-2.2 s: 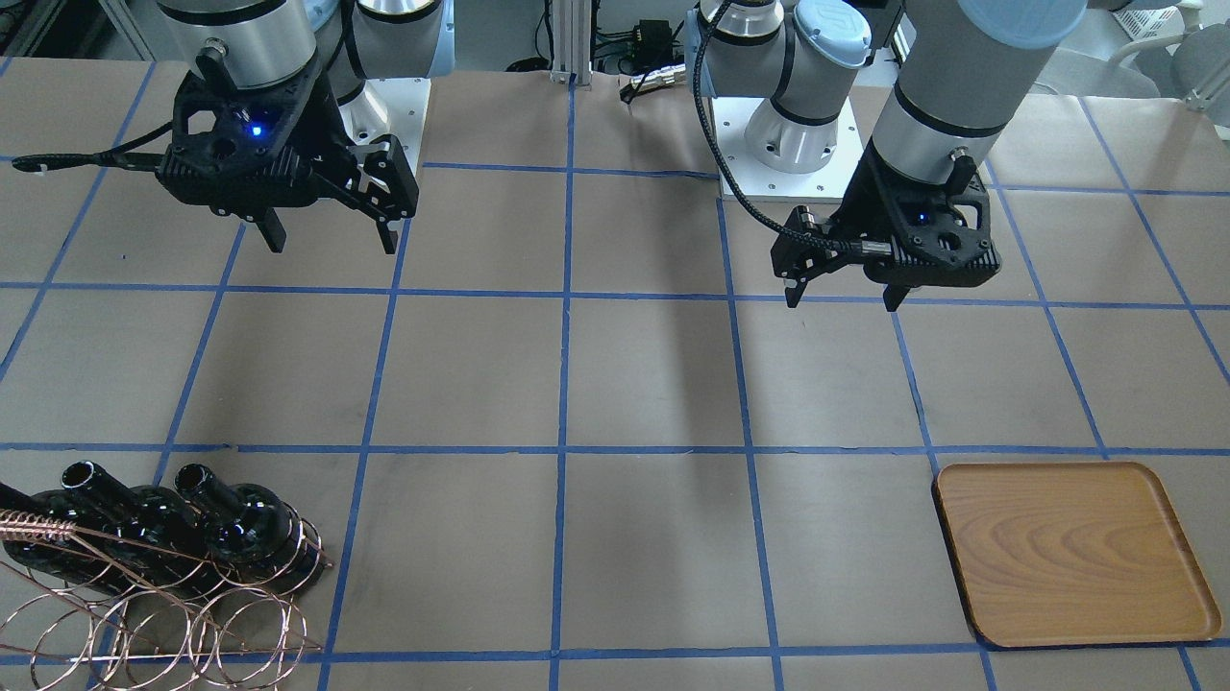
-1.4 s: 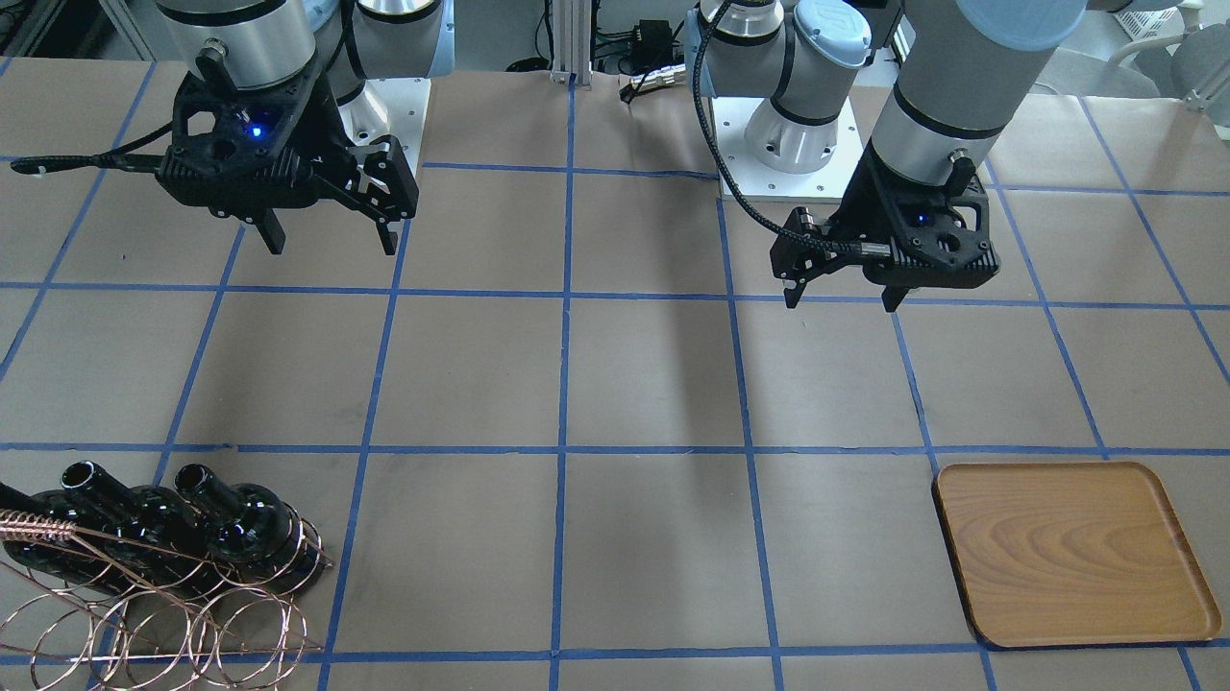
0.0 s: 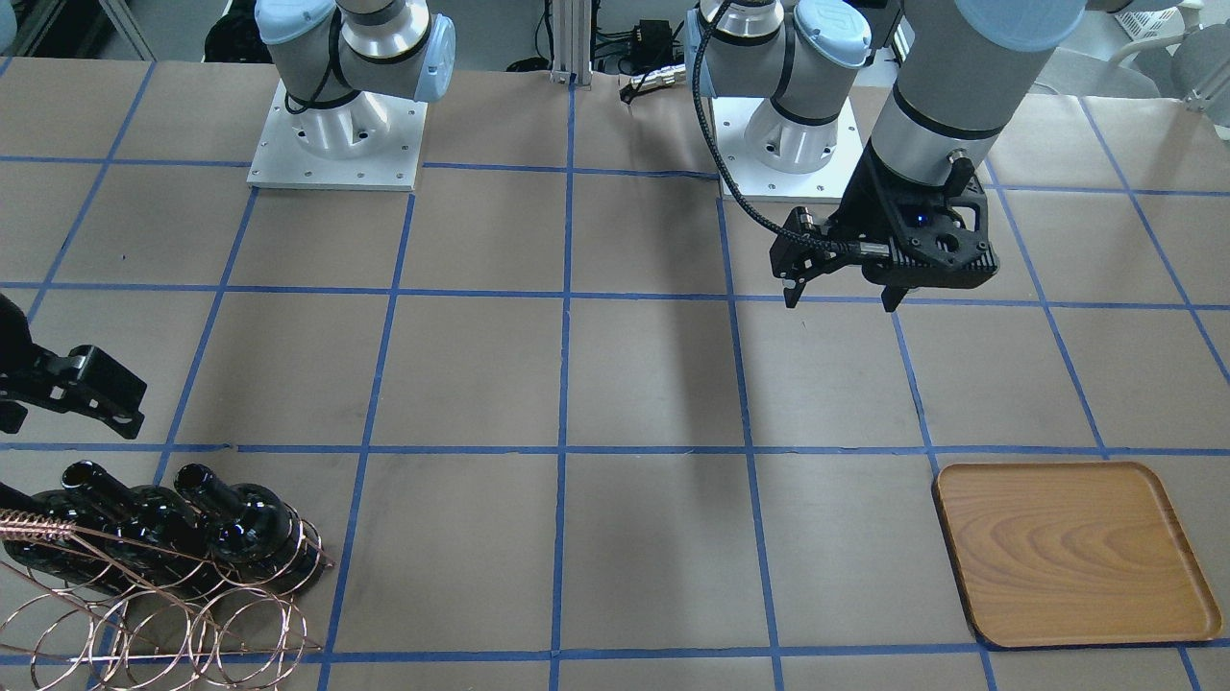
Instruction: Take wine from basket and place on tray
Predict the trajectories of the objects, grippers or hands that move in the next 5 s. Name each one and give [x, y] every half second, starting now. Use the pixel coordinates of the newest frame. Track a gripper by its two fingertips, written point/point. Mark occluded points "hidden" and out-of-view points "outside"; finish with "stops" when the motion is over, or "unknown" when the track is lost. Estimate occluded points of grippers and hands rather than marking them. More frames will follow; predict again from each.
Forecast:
dark wine bottle: [146, 522] [146, 522] [145, 522] [136, 518] [127, 514] [133, 488] [174, 414] [276, 358] [448, 340] [514, 343] [581, 345]
robot's left gripper: [880, 305]/[791, 301] [881, 303]/[792, 300] [883, 303]/[794, 300] [883, 304]/[794, 300] [883, 304]/[793, 301] [883, 304]/[793, 301] [883, 304]/[794, 301] [884, 304]/[794, 301] [884, 304]/[794, 301] [890, 302]/[800, 299] [910, 301]/[818, 297]
robot's right gripper: [125, 421]/[14, 414] [135, 448]/[26, 445] [147, 470]/[47, 469] [136, 481]/[71, 481] [107, 480]/[70, 480] [41, 425]/outside [97, 316]/[54, 313] [319, 282]/[284, 275] [469, 279]/[439, 270] [561, 303]/[534, 293] [604, 297]/[578, 287]

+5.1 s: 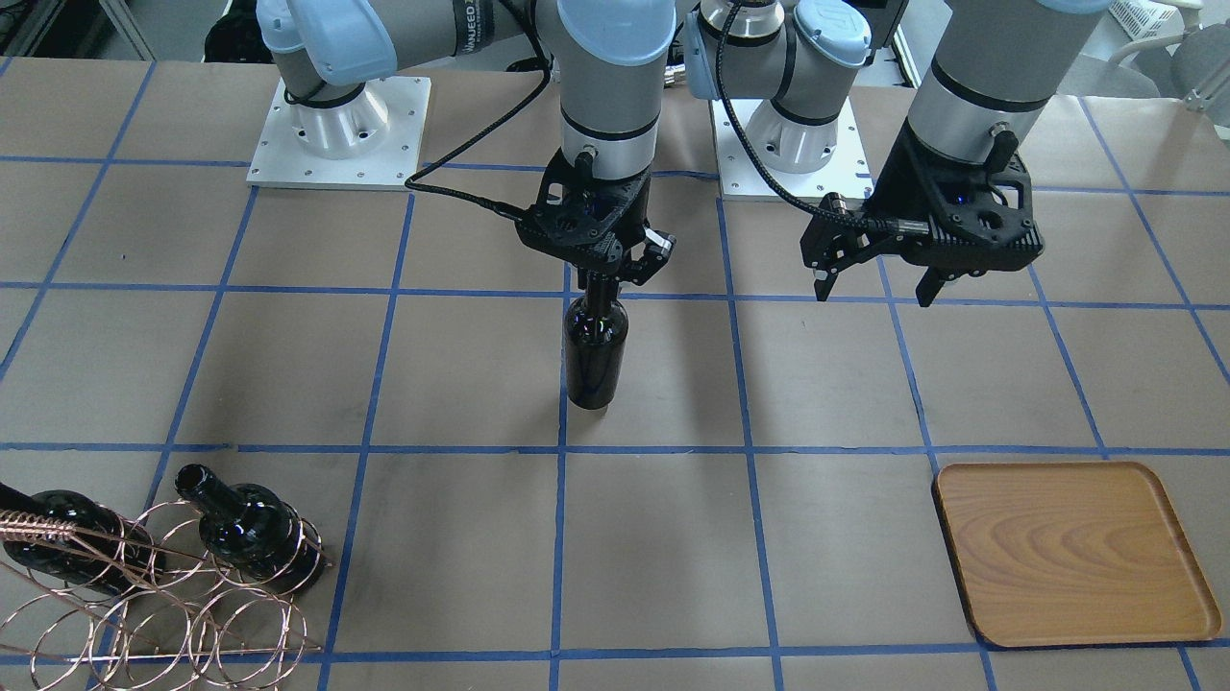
robot's left gripper: [914, 301]/[822, 296] [927, 300]/[835, 296] [926, 301]/[834, 296] [926, 301]/[833, 296] [923, 302]/[832, 298] [926, 300]/[834, 296] [876, 286]/[783, 279] [730, 263]/[640, 251] [654, 278]/[570, 264] [643, 299]/[567, 286] [637, 303]/[579, 294]
robot's right gripper: [609, 294]/[582, 284] [622, 286]/[596, 275] [627, 287]/[601, 276] [630, 291]/[597, 278] [652, 295]/[579, 266] [623, 295]/[542, 271] [465, 276]/[369, 261] [374, 270]/[270, 263] stops

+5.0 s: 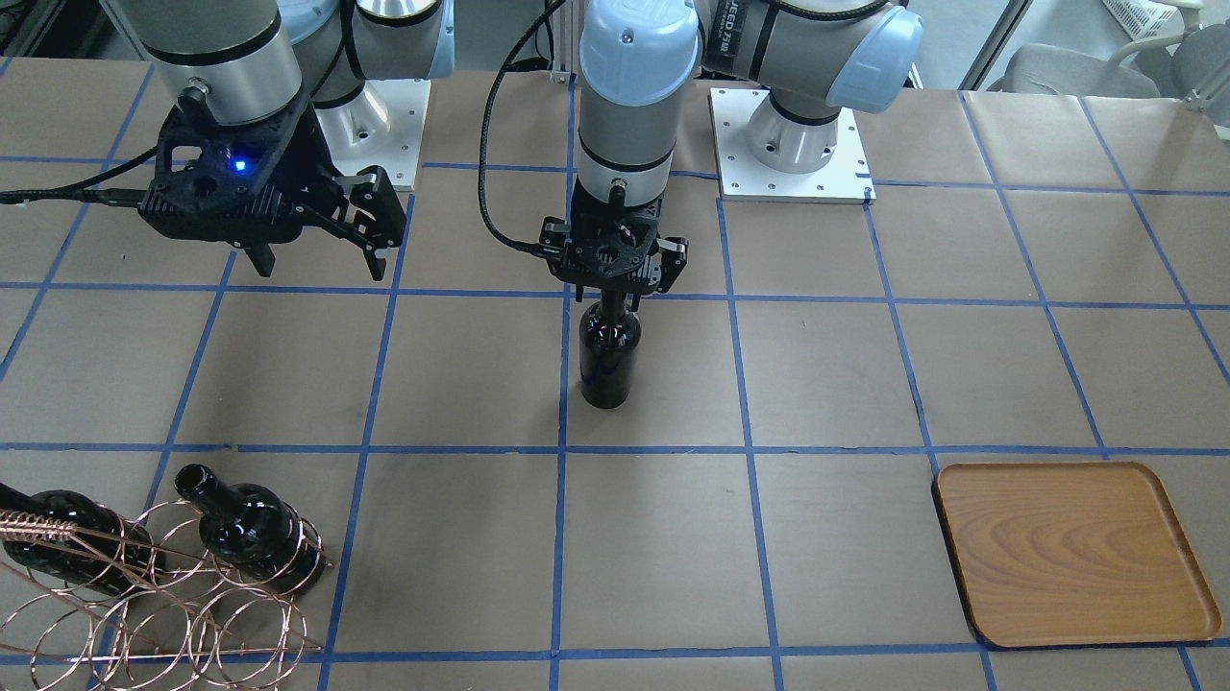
dark wine bottle: [609, 347] [655, 360] [701, 373] [864, 415] [1038, 461] [1087, 495] [1126, 522] stops
robot's left gripper: [638, 303]/[578, 293] [625, 305]/[597, 301] [698, 318]/[667, 314] [943, 367]/[909, 363] [1146, 428]/[1110, 421] [1196, 474]/[1161, 467] [1212, 484]/[1177, 478] [1205, 485]/[1172, 478] outside/[1156, 465] [1228, 377]/[1129, 360] [1028, 299]/[927, 285]

